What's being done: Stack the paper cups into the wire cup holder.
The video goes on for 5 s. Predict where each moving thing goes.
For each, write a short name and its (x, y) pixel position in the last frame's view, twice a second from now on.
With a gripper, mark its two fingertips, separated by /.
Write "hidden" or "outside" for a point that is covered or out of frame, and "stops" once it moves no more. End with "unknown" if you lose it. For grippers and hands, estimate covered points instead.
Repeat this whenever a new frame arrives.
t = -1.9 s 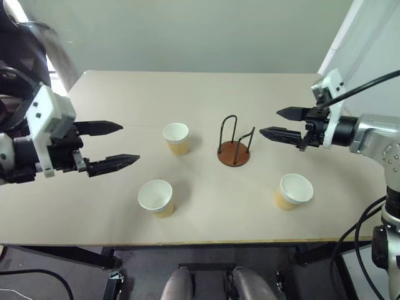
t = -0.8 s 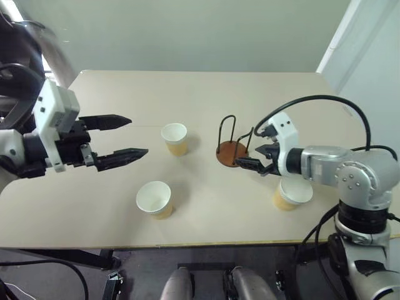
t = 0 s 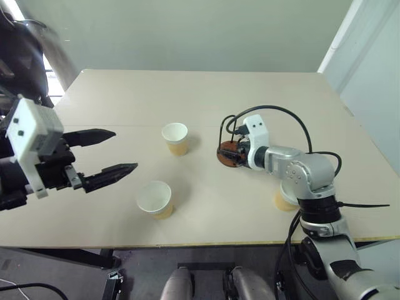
wire cup holder with wooden base: (235, 144) (230, 147) (221, 171) (219, 191) (218, 197) (218, 198) stops
yellow paper cup: (293, 192) (293, 192) (293, 192) (293, 192) (293, 192) (294, 193) (296, 195) (294, 195) (292, 194) (291, 194) (279, 190)
left gripper: (116, 134)/(138, 164) (117, 134)/(139, 165) (124, 141)/(143, 173) (124, 140)/(144, 172) (128, 144)/(145, 176) (137, 157)/(146, 193) (147, 171)/(147, 212) (152, 182)/(147, 225) (150, 178)/(148, 221) (148, 173)/(149, 217) (142, 170)/(146, 214)
right gripper: (236, 144)/(219, 151) (225, 149)/(228, 155) (222, 174)/(221, 177) (223, 195)/(223, 198) (223, 199)/(224, 209) (253, 183)/(257, 204) (289, 164)/(294, 197) (300, 174)/(306, 207) (296, 184)/(298, 207) (291, 195)/(290, 206) (282, 195)/(280, 203)

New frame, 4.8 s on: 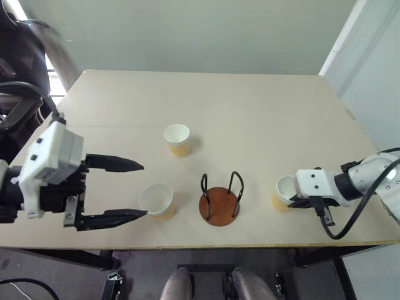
yellow paper cup: (289, 194) (268, 185) (247, 177) (229, 172) (225, 180) (221, 187) (218, 194) (219, 196) (220, 196) stops
yellow paper cup: (157, 201) (156, 201) (155, 202) (154, 202) (154, 202) (154, 202) (154, 202) (155, 203) (156, 204) (154, 204) (165, 164)
left gripper: (144, 167)/(148, 212) (138, 173)/(143, 216) (132, 178)/(138, 221) (127, 183)/(134, 226) (128, 184)/(135, 226) (130, 185)/(137, 227) (134, 190)/(138, 231) (147, 203)/(139, 243) (156, 205)/(146, 240) (157, 210)/(153, 228) (160, 168)/(167, 179)
right gripper: (289, 199)/(288, 206) (273, 190)/(271, 198) (256, 181)/(254, 191) (241, 176)/(239, 186) (234, 170)/(240, 190) (227, 165)/(241, 195) (234, 152)/(250, 189) (282, 124)/(287, 166) (297, 127)/(302, 176) (302, 127)/(302, 177) (307, 126)/(306, 174)

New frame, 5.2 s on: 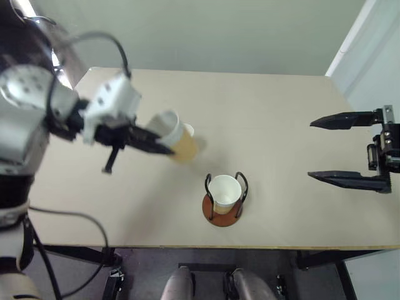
wire cup holder with wooden base: (224, 201) (227, 201) (229, 202) (229, 202) (229, 202) (233, 201) stops
yellow paper cup: (224, 194) (227, 195) (229, 196) (229, 196) (229, 196) (234, 195) stops
yellow paper cup: (173, 136) (204, 154) (229, 169) (230, 182) (230, 190) (235, 190) stops
yellow paper cup: (181, 139) hidden hidden hidden (187, 139) (191, 139) (189, 139) (188, 141) (238, 127) (239, 161) (235, 168)
left gripper: (164, 139)/(175, 153) (195, 158)/(201, 170) (221, 174)/(221, 186) (228, 177)/(214, 191) (234, 137)/(211, 169) (194, 129)/(188, 156) (193, 138)/(192, 156) (190, 143)/(193, 153) (228, 128)/(235, 147) (231, 164)/(233, 178) (228, 171)/(229, 183)
right gripper: (310, 125)/(308, 173) (314, 124)/(307, 174) (317, 124)/(307, 174) (316, 126)/(306, 176) (313, 125)/(302, 175) (307, 122)/(298, 170) (307, 123)/(299, 172) (309, 122)/(300, 171) (315, 119)/(305, 168) (323, 119)/(310, 169) (325, 119)/(311, 169)

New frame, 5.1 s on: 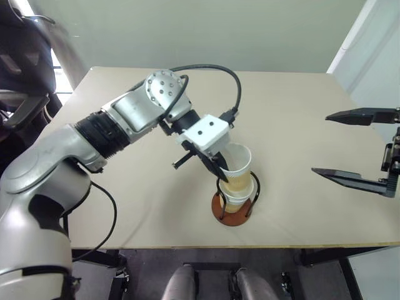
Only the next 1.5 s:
wire cup holder with wooden base: (233, 201) (233, 201) (229, 201) (226, 197)
yellow paper cup: (234, 195) (234, 195) (230, 194) (226, 191)
yellow paper cup: (235, 190) (235, 190) (231, 190) (227, 186)
yellow paper cup: (235, 167) (238, 186) (232, 186) (228, 182)
left gripper: (228, 171)/(229, 182) (246, 169)/(219, 193) (171, 119)/(176, 147) (103, 125)/(127, 146)
right gripper: (325, 119)/(311, 169) (321, 121)/(309, 171) (322, 124)/(312, 161) (316, 118)/(308, 150)

